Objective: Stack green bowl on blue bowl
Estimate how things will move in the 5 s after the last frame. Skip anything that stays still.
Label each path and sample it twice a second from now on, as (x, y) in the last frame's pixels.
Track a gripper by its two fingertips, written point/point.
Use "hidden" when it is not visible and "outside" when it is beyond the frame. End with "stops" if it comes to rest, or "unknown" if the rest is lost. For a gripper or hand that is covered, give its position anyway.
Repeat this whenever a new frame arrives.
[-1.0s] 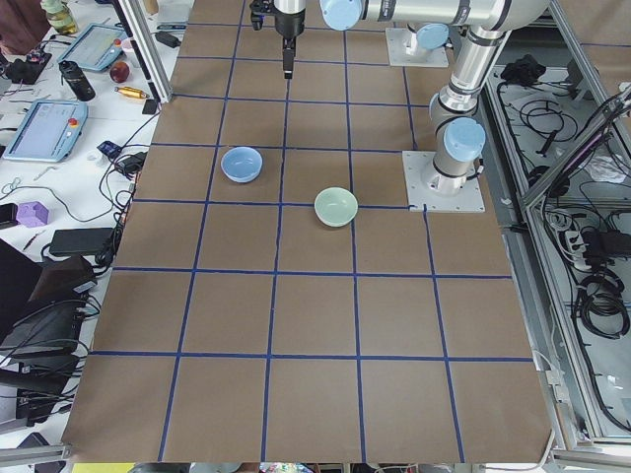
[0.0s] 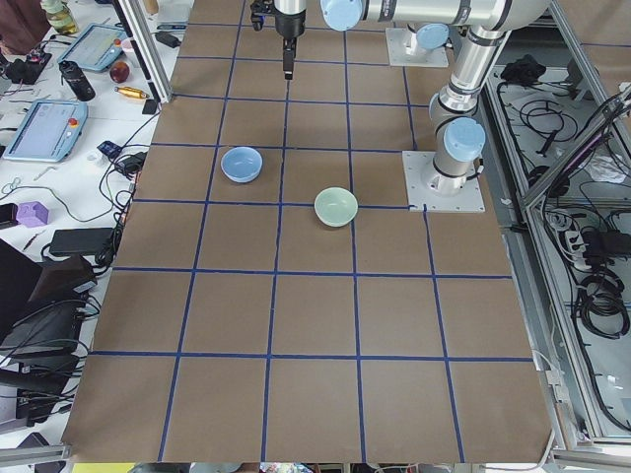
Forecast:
green bowl: (336, 207) (336, 207) (336, 207) (336, 207) (336, 207) (336, 207) (336, 207) (329, 205) (307, 189) (276, 168) (249, 155)
black robot gripper: (288, 80)/(288, 76) (287, 98)/(287, 93) (295, 134)/(294, 128) (308, 173)/(307, 165) (321, 204)/(320, 195) (334, 234)/(333, 224) (336, 231)/(335, 224) (328, 229)/(327, 223) (304, 214)/(304, 208) (273, 192)/(273, 187) (246, 177)/(246, 173)

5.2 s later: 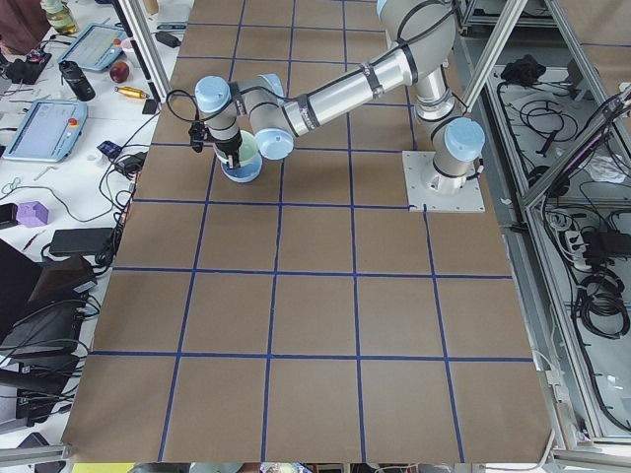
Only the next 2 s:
green bowl: (237, 149) (238, 156) (239, 159) stops
black robot gripper: (234, 169)/(234, 166) (235, 177)/(235, 172) (238, 159)/(237, 154) (241, 138)/(241, 133) (272, 94)/(271, 89)

